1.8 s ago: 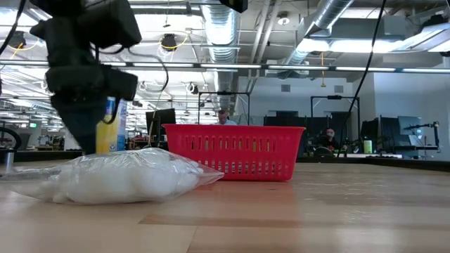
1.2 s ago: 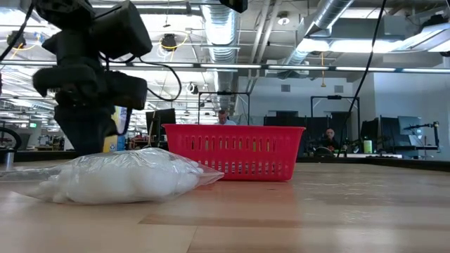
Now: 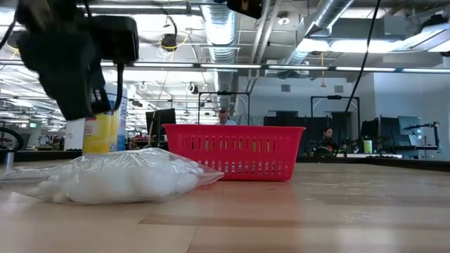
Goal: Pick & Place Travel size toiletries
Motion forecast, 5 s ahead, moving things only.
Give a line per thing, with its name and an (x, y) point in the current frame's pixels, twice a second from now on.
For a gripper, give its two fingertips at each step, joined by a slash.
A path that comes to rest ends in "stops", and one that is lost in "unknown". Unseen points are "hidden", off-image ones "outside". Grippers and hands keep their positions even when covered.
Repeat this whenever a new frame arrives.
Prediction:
clear bag of cotton balls: (118, 177) (118, 177) (118, 177) (115, 181) (58, 201) (39, 207) (39, 207) (39, 207) (39, 207) (39, 207) (70, 206)
robot's left gripper: (84, 115)/(84, 115) (151, 68)/(151, 67) (204, 105)/(204, 105) (150, 179)/(150, 179) outside outside outside outside outside outside outside

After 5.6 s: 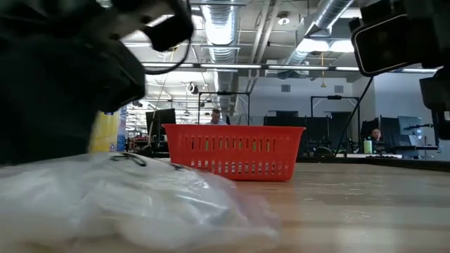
clear bag of cotton balls: (116, 205) (186, 214) (186, 214) (282, 211) (307, 198) (298, 189) (287, 184) (277, 179) (272, 172) (269, 168) (271, 173)
robot's left gripper: (81, 208)/(81, 208) (117, 169)/(117, 169) (23, 175)/(23, 175) outside (268, 214)/(268, 214) outside (196, 246)/(196, 246) (199, 243)/(199, 243) (194, 245)/(194, 245) (189, 248)/(189, 248) outside
robot's right gripper: outside outside outside outside outside (373, 125)/(396, 167) (378, 157)/(414, 234) (346, 150)/(380, 221) (336, 138)/(361, 195) (352, 149)/(361, 171) (328, 137)/(354, 195)

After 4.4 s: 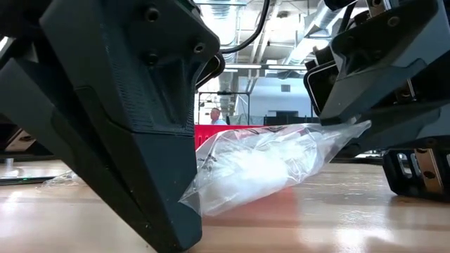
clear bag of cotton balls: (269, 167) (270, 172) (258, 176) (250, 177) (250, 179) (250, 180) (250, 185) (268, 187) (291, 188) (307, 185) (294, 163)
robot's left gripper: (191, 247)/(191, 247) outside (136, 211)/(137, 211) (213, 101)/(213, 101) (211, 146)/(211, 146) (232, 160)/(232, 160) (247, 161)/(247, 161) (249, 148)/(249, 148) (229, 166)/(229, 166) (262, 172)/(262, 171) (249, 178)/(249, 178)
robot's right gripper: (351, 149)/(360, 172) (339, 141)/(361, 191) (323, 129)/(358, 202) (336, 124)/(372, 198) (332, 121)/(371, 201) (336, 127)/(376, 206) (339, 130)/(378, 209) (339, 131)/(379, 210) (351, 137)/(391, 217) (352, 140)/(392, 220) (377, 172)/(391, 200)

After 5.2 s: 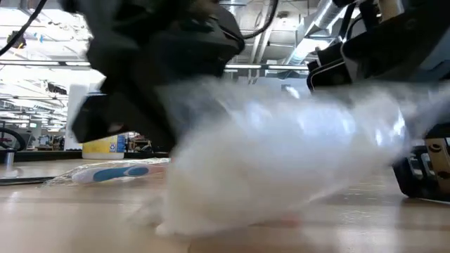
clear bag of cotton balls: (288, 155) (341, 53) (218, 26) (224, 68) (220, 100) (227, 123) (227, 129) (228, 134) (228, 138) hidden hidden
robot's left gripper: (230, 185)/(230, 185) (138, 51)/(138, 50) outside (133, 6)/(133, 6) (142, 33)/(142, 33) (148, 36)/(148, 36) (151, 41)/(151, 41) stops
robot's right gripper: (390, 165)/(391, 168) outside (238, 2)/(238, 2) (234, 45)/(234, 45) (216, 81)/(216, 81) (227, 103)/(227, 103) (233, 111)/(233, 111) (232, 123)/(232, 123) (231, 119)/(231, 119) (237, 126)/(237, 126) (235, 127)/(235, 127)

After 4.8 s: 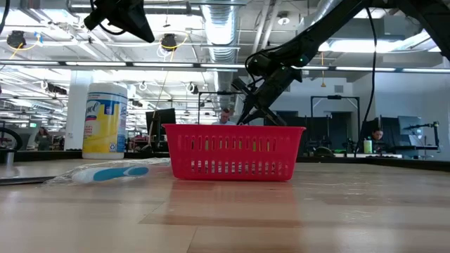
robot's right gripper: (235, 126)/(235, 126) (236, 135)/(236, 135) (233, 131)/(235, 132) (225, 119)/(235, 130) (222, 96)/(230, 107) (221, 113)/(222, 114) (225, 122)/(225, 122) (228, 132)/(228, 132) (232, 136)/(232, 136) (227, 122)/(227, 122) (223, 102)/(223, 102)

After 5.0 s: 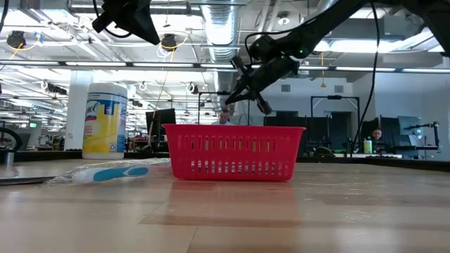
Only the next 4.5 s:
blue toothbrush in clear wrapper: (121, 172) (121, 172) (121, 172) (121, 172) (121, 172) (121, 172) (120, 172) (118, 172) (117, 171) (126, 125)
red plastic basket: (233, 153) (233, 153) (233, 153) (233, 153) (233, 153) (233, 153) (233, 153) (233, 153) (246, 153) (257, 153)
robot's left gripper: (159, 43)/(160, 43) (161, 47)/(161, 47) (143, 75)/(143, 75) (123, 105)/(123, 105) (175, 96)/(176, 96) (148, 106)/(148, 106) (136, 131)/(148, 125) (116, 171)/(135, 168) (112, 183)/(117, 183) (126, 132)/(126, 131)
robot's right gripper: (223, 102)/(223, 102) (215, 81)/(215, 81) (207, 31)/(207, 31) (200, 3)/(200, 3) outside outside outside outside outside outside

